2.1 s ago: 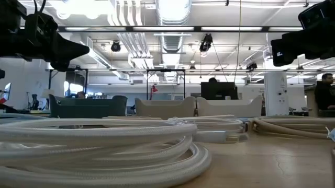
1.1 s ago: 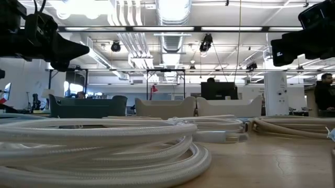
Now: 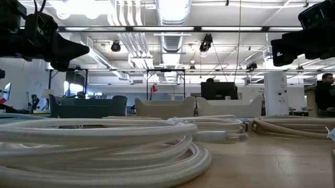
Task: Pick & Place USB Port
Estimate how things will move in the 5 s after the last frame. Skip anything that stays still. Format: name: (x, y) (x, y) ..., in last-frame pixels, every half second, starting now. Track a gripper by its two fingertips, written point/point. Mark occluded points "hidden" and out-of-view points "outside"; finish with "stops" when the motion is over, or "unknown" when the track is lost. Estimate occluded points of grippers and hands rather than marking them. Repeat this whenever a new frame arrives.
robot's left gripper: (87, 55)/(87, 54) (87, 55)/(87, 54) (87, 54)/(87, 54) (87, 54)/(87, 54) (87, 55)/(87, 54) (87, 55)/(87, 54) (87, 54)/(87, 54) (87, 54)/(87, 53) (88, 47)/(88, 45) (91, 41)/(90, 35) (98, 28)/(98, 22)
robot's right gripper: (282, 38)/(273, 43) (282, 38)/(273, 43) (282, 38)/(273, 43) (282, 38)/(273, 43) (282, 38)/(273, 43) (282, 38)/(273, 43) (282, 38)/(273, 43) (281, 29)/(272, 33) (261, 34)/(257, 38) (253, 29)/(250, 35) (242, 76)/(242, 82)

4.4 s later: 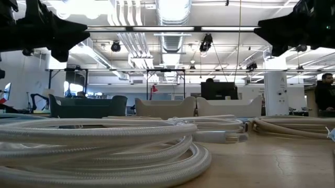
light blue coiled cable: (263, 122) (263, 122) (263, 122) (263, 122) (263, 122) (263, 122) (263, 121) (263, 118) (262, 116) (255, 117) (243, 101)
robot's left gripper: (90, 41)/(89, 36) (95, 25)/(94, 19) (105, 33)/(104, 28) (105, 33)/(104, 27) (105, 34)/(104, 28) (105, 34)/(104, 28) (105, 34)/(104, 28) (105, 34)/(104, 28) (105, 34)/(104, 29) (105, 34)/(104, 28) (106, 37)/(105, 32)
robot's right gripper: (256, 26)/(253, 32) (244, 67)/(244, 73) (234, 110)/(238, 113) (225, 120)/(230, 121) (236, 122)/(241, 122) (236, 119)/(241, 119) (232, 116)/(237, 116) (233, 118)/(238, 119) (230, 130)/(234, 130) (235, 126)/(235, 127) (233, 97)/(234, 98)

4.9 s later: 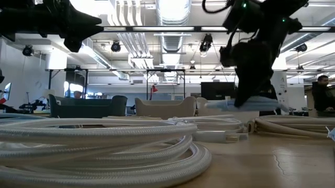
light blue coiled cable: (246, 105) (233, 84) (224, 80) (224, 95) (226, 100) (229, 107) (230, 110) stops
beige coiled cable: (299, 127) (299, 127) (299, 127) (299, 127) (299, 127) (299, 127) (299, 127) (299, 127) (299, 127) (294, 126) (242, 98)
white coiled cable: (206, 125) (206, 125) (206, 125) (206, 125) (206, 125) (206, 125) (206, 125) (206, 125) (206, 125) (200, 125) (197, 125)
robot's left gripper: (106, 36)/(105, 30) (107, 41)/(106, 35) (107, 40)/(107, 35) (107, 40)/(107, 35) (107, 40)/(107, 35) (107, 40)/(107, 35) (108, 40)/(107, 35) (112, 46)/(111, 40) (119, 38)/(118, 31) (137, 33)/(137, 25) (148, 29)/(147, 21)
robot's right gripper: (237, 106)/(238, 106) (219, 66)/(220, 67) (214, 89)/(215, 88) (213, 110)/(214, 108) (211, 108)/(214, 104) (209, 94)/(213, 90) (203, 78)/(205, 79) (257, 101)/(254, 102) (289, 123)/(281, 122) (282, 130)/(280, 129) (233, 91)/(232, 91)

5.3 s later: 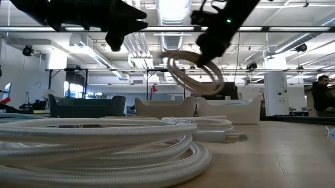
beige coiled cable: (194, 73) (164, 79) (167, 102) (173, 97) (170, 103) (169, 106) (169, 109) stops
beige coiled cable: (130, 121) (130, 121) (130, 121) (130, 121) (130, 121) (130, 121) (130, 121) (130, 121) (129, 119) (142, 79) (156, 73)
white coiled cable: (197, 125) (197, 125) (197, 125) (197, 125) (197, 125) (197, 125) (197, 125) (197, 125) (200, 124) (206, 124) (208, 124)
dark teal plastic bin: (87, 110) (87, 110) (87, 110) (87, 110) (87, 110) (87, 110) (87, 110) (87, 110) (73, 110) (70, 110) (70, 110)
robot's left gripper: (147, 25)/(146, 17) (146, 22)/(145, 14) (145, 27)/(144, 19) (143, 34)/(142, 26) (141, 36)/(140, 27) (138, 42)/(137, 34) (134, 86)/(134, 81) (128, 120)/(128, 121) (128, 124)/(128, 125) (145, 80)/(145, 80) (167, 69)/(168, 69)
robot's right gripper: (199, 65)/(200, 65) (173, 71)/(174, 71) (173, 94)/(175, 93) (175, 80)/(180, 77) (169, 93)/(174, 89) (171, 85)/(176, 81) (189, 56)/(191, 55) (205, 56)/(206, 59) (211, 57)/(212, 60) (214, 63)/(215, 66) (214, 63)/(215, 65)

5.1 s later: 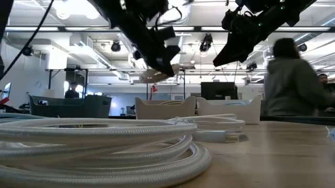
beige coiled cable: (159, 74) (163, 98) (166, 105) stops
beige coiled cable: hidden hidden hidden hidden hidden hidden hidden hidden (29, 114) (56, 108) (102, 99)
white braided coiled cable: (94, 152) (94, 152) (94, 152) (94, 152) (94, 152) (94, 152) (94, 152) (94, 152) (145, 148) (179, 145) (179, 145)
robot's left gripper: (168, 74)/(170, 75) (173, 102)/(174, 103) (172, 98)/(177, 100) (163, 66)/(167, 67) (125, 56)/(122, 50) (37, 56)/(4, 44) outside outside (44, 115)/(44, 115) (94, 56)/(94, 56) (145, 54)/(145, 54)

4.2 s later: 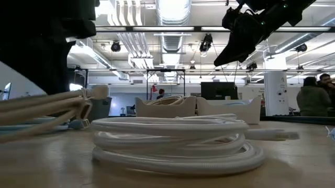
beige coiled cable: (29, 114) (74, 104) (120, 95) (165, 85) (165, 93) (165, 99) stops
robot's left gripper: (67, 90)/(67, 90) (126, 41)/(126, 41) (154, 64)/(154, 64) (160, 71)/(160, 71) (160, 83)/(160, 83) (159, 80)/(162, 83) (148, 65)/(147, 67) (114, 46)/(109, 45) (70, 81)/(64, 80) (57, 109)/(48, 113) (72, 108)/(60, 112)
robot's right gripper: (215, 64)/(215, 65) (215, 64)/(215, 65) (215, 64)/(215, 65) (216, 65)/(216, 66) (218, 66)/(217, 67) (218, 66)/(217, 67) (220, 69)/(220, 70) (224, 76)/(224, 78) (225, 75)/(225, 77) (218, 68)/(218, 70) (218, 68)/(218, 70)

